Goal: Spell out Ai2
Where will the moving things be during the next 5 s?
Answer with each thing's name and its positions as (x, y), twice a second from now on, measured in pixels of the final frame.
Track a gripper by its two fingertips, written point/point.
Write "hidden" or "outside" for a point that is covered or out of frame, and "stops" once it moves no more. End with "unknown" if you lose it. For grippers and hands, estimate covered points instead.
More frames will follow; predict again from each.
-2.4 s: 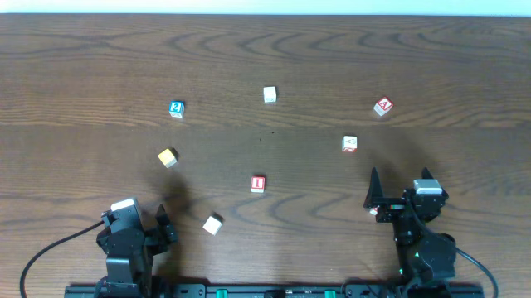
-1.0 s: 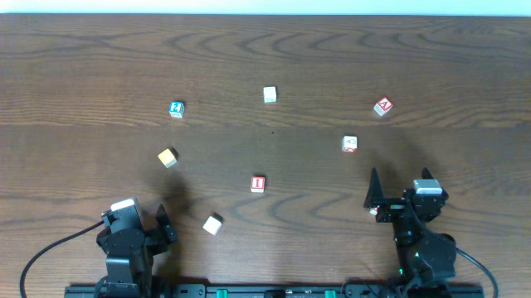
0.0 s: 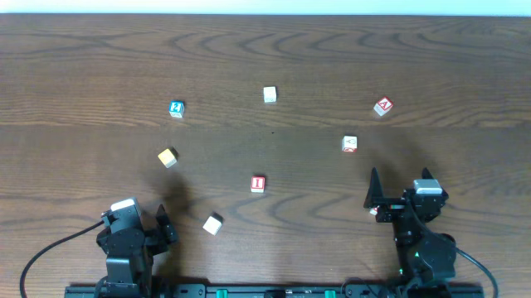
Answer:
robot's right gripper: (375, 169)/(421, 168) (375, 169)/(421, 168) (375, 169)/(421, 168) (375, 169)/(421, 168) (374, 169)/(421, 168) (341, 184)/(376, 168) (331, 174)/(364, 152) (263, 152)/(293, 132) (224, 168)/(260, 153) (237, 178)/(274, 171) (237, 178)/(274, 171)

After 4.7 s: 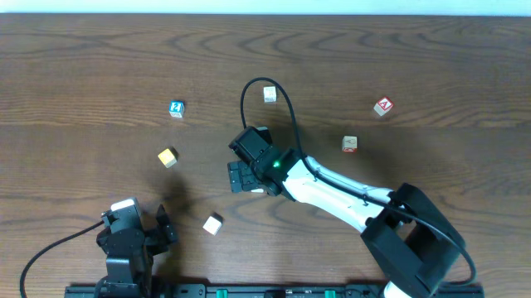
robot's right gripper: (236, 177)/(273, 170) (241, 179)/(275, 175) (243, 184)/(272, 182) (248, 184)/(266, 183) (254, 187)/(268, 186) (255, 187)/(266, 186) (258, 152)/(269, 152) (278, 120)/(288, 121) (272, 123)/(281, 124) (268, 133)/(277, 133) (267, 132)/(277, 133)

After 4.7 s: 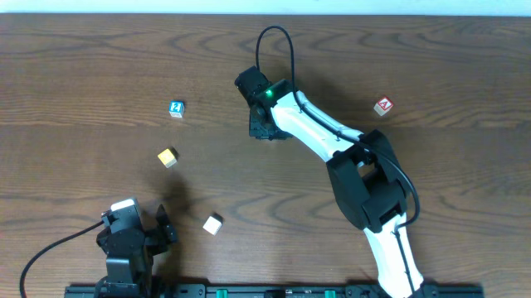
robot's right gripper: (267, 132)/(277, 132) (270, 131)/(280, 131) (272, 130)/(281, 131) (268, 133)/(281, 133) (261, 128)/(283, 130) (262, 106)/(289, 107) (280, 91)/(314, 93) (341, 75)/(374, 86) (372, 71)/(403, 88) (371, 78)/(399, 97) (372, 92)/(397, 110)

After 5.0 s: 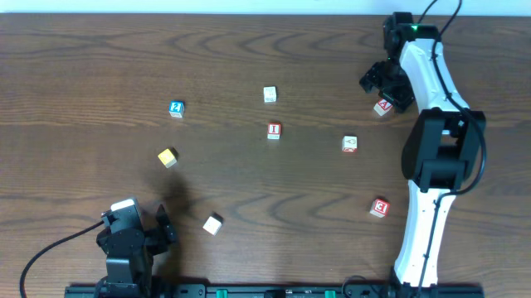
red letter A block: (383, 106) (383, 106) (381, 106) (365, 103) (349, 100) (294, 101) hidden (254, 120) (255, 128) stops
robot's right gripper: (372, 92)/(397, 110) (373, 100)/(393, 116) (377, 103)/(387, 111) (377, 103)/(385, 109) (350, 99)/(360, 104) (287, 103)/(298, 104) (247, 115)/(258, 114) (249, 123)/(260, 123) (250, 131)/(261, 131) (249, 133)/(261, 132) (242, 129)/(265, 128)

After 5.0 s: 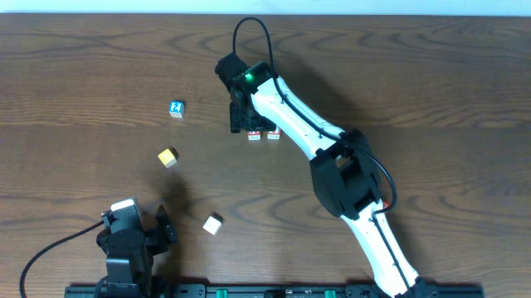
red letter A block: (254, 132) (254, 132) (254, 132) (254, 132) (254, 132) (256, 132) (256, 132) (260, 131) (263, 131) stops
robot's right gripper: (242, 129)/(265, 128) (244, 105)/(267, 104) (225, 116)/(227, 116) (229, 130)/(229, 130) (242, 126)/(242, 126) (246, 127)/(246, 127) (248, 129)/(248, 129) (251, 127)/(251, 127) (256, 124)/(256, 124) (258, 128)/(258, 128) (257, 116)/(257, 116)

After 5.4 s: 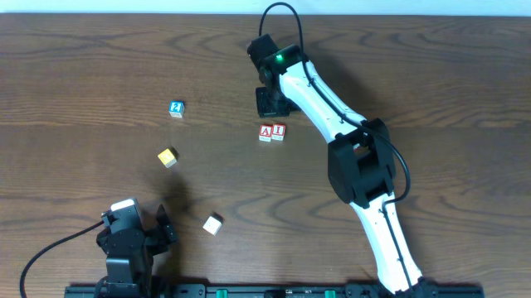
robot's right gripper: (278, 114)/(278, 114) (280, 121)/(280, 121) (277, 124)/(277, 124) (271, 115)/(271, 115) (281, 91)/(281, 91) (319, 74)/(319, 74) (362, 133)/(362, 133) (413, 200)/(413, 200) (388, 207)/(439, 211) stops

